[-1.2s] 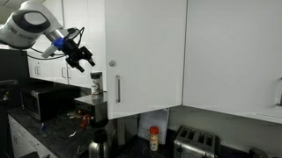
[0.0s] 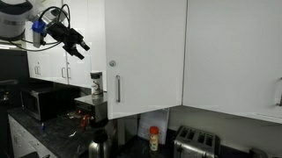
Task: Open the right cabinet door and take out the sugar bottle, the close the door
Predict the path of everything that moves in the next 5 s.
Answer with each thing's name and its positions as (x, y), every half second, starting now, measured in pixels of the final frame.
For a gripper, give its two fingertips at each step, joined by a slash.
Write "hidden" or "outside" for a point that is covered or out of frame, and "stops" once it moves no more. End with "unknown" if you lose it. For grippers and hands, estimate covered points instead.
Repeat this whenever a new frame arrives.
white cabinet door with lock and metal handle: (145, 55) (145, 55) (145, 55) (145, 55) (145, 55) (145, 55) (144, 55) (144, 54) (145, 53) (147, 52) (149, 51)
gripper: (89, 49)/(83, 58) (87, 42)/(85, 51) (87, 38)/(87, 48) (84, 37)/(88, 47) (85, 31)/(91, 43) (92, 26)/(97, 39) (106, 29)/(107, 41) (114, 37)/(112, 48) (115, 44)/(110, 54) (119, 50)/(111, 59) (123, 52)/(114, 60)

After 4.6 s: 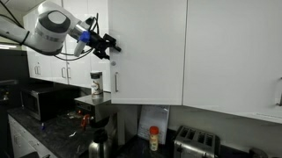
white cabinet door with lock and metal handle: (147, 52) (150, 51) (151, 51) (153, 50) (154, 50) stops
gripper: (120, 51)/(112, 60) (124, 52)/(115, 60) (126, 52)/(116, 60) (126, 50)/(116, 58) (130, 48)/(119, 56) (135, 49)/(125, 57) (135, 49)/(125, 57) (138, 51)/(128, 59) (123, 53)/(112, 60) (110, 59)/(98, 64) (99, 64)/(88, 66)

